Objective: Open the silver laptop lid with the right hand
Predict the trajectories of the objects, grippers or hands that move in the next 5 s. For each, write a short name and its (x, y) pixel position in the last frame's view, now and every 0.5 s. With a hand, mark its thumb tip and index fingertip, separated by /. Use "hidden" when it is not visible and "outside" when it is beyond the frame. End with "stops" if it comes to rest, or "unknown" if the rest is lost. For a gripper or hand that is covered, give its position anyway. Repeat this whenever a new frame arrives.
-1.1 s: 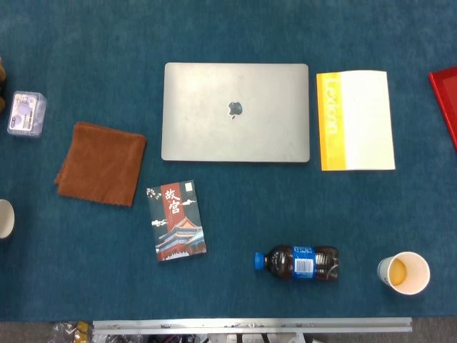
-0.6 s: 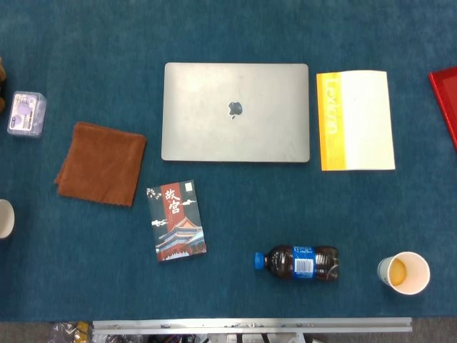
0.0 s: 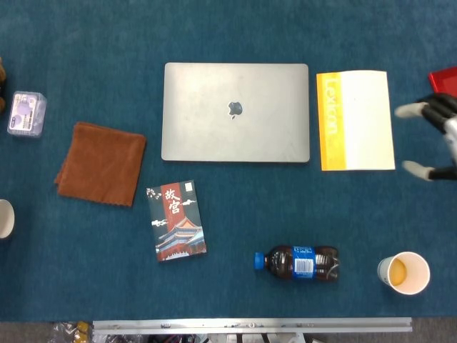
silver laptop: (236, 112) (236, 112) (236, 112) (236, 112) (236, 112) (236, 112) (235, 109) (233, 101) (232, 96) stops
left robot hand: outside outside outside outside outside outside outside outside outside (62, 183)/(78, 150) (105, 187)/(126, 143)
right robot hand: (405, 164)/(397, 112) (329, 163)/(308, 104) (277, 166)/(247, 105) (254, 167)/(221, 111) (243, 168)/(209, 114) (239, 166)/(206, 114) (236, 161)/(205, 113) (232, 148)/(204, 108) (230, 135)/(202, 94) (229, 122)/(201, 79) (228, 118)/(200, 73)

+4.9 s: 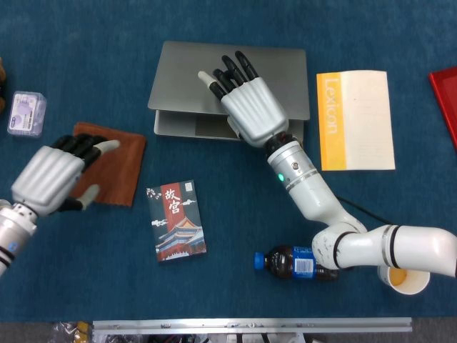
silver laptop: (231, 93) (231, 93) (231, 93) (231, 93) (231, 91) (232, 85) (233, 68) (233, 63) stops
left robot hand: (96, 187)/(118, 144) (139, 188)/(158, 140) (152, 178)/(172, 135) (156, 176)/(174, 134) (157, 178)/(175, 136) (157, 178)/(175, 136) (156, 178)/(174, 136) (156, 177)/(174, 135) (155, 175)/(172, 132) (140, 162)/(157, 114) (86, 141)/(103, 86)
right robot hand: (228, 118)/(200, 74) (228, 116)/(198, 72) (228, 114)/(199, 70) (232, 106)/(204, 61) (246, 80)/(221, 32) (269, 37)/(253, 0) (294, 6)/(281, 0) (308, 0)/(297, 0) (308, 0)/(298, 0) (300, 7)/(294, 0) (368, 35)/(364, 0)

